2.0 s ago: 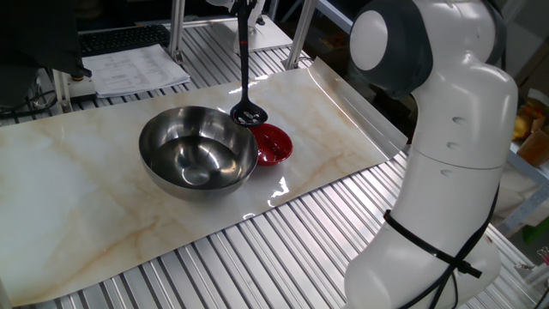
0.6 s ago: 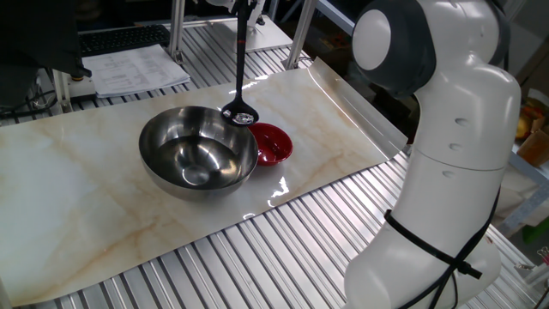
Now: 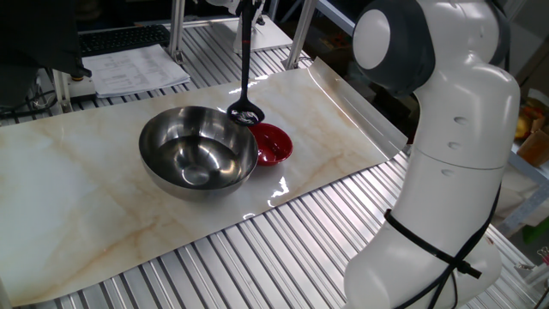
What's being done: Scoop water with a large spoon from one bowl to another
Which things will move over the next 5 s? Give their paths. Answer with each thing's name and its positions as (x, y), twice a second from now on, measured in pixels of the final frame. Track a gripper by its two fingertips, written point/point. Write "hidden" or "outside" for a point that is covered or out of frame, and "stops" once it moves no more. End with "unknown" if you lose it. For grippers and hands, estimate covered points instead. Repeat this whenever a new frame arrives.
black ladle: (245, 70) (250, 70) (259, 70) (267, 70) (272, 70) (276, 71) (276, 74) (276, 78) (274, 81) stops
gripper: (249, 19)/(240, 17) (254, 18)/(246, 16) (258, 19)/(250, 18) (263, 21)/(255, 20) (271, 21)/(263, 20) (272, 22)/(264, 21) (272, 25)/(265, 25) (271, 31)/(263, 30) (270, 33)/(263, 32) (269, 37)/(261, 36) (269, 38)/(261, 38)

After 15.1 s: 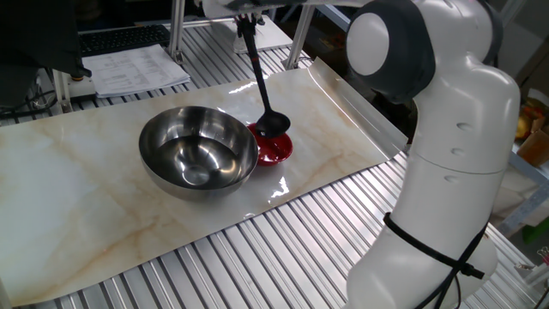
black ladle: (262, 84) (263, 77) (263, 76) (258, 75) (251, 75) (242, 77) (233, 79) (220, 88) (215, 97) (213, 100) (208, 107)
gripper: (250, 33)/(242, 35) (253, 26)/(245, 27) (252, 26)/(243, 26) (250, 26)/(241, 27) (240, 24)/(230, 23) (236, 25)/(227, 25) (230, 30)/(221, 30) (225, 37)/(216, 36) (221, 48)/(211, 47) (218, 52)/(209, 51) (214, 58)/(205, 56)

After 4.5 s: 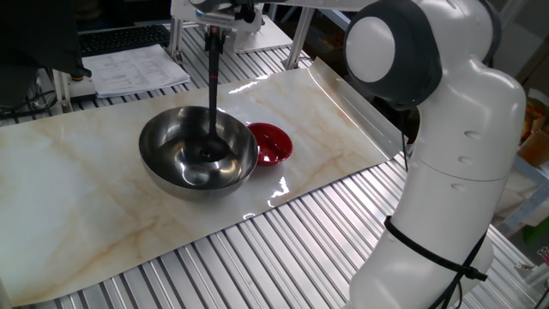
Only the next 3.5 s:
black ladle: (213, 100) (208, 107) (207, 110) (208, 110) (206, 117) (201, 136) (196, 140) (197, 140)
gripper: (217, 53)/(208, 52) (214, 58)/(205, 56) (214, 60)/(205, 59) (215, 62)/(205, 60) (215, 62)/(205, 60) (215, 62)/(205, 60) (216, 62)/(204, 60) (226, 64)/(193, 58)

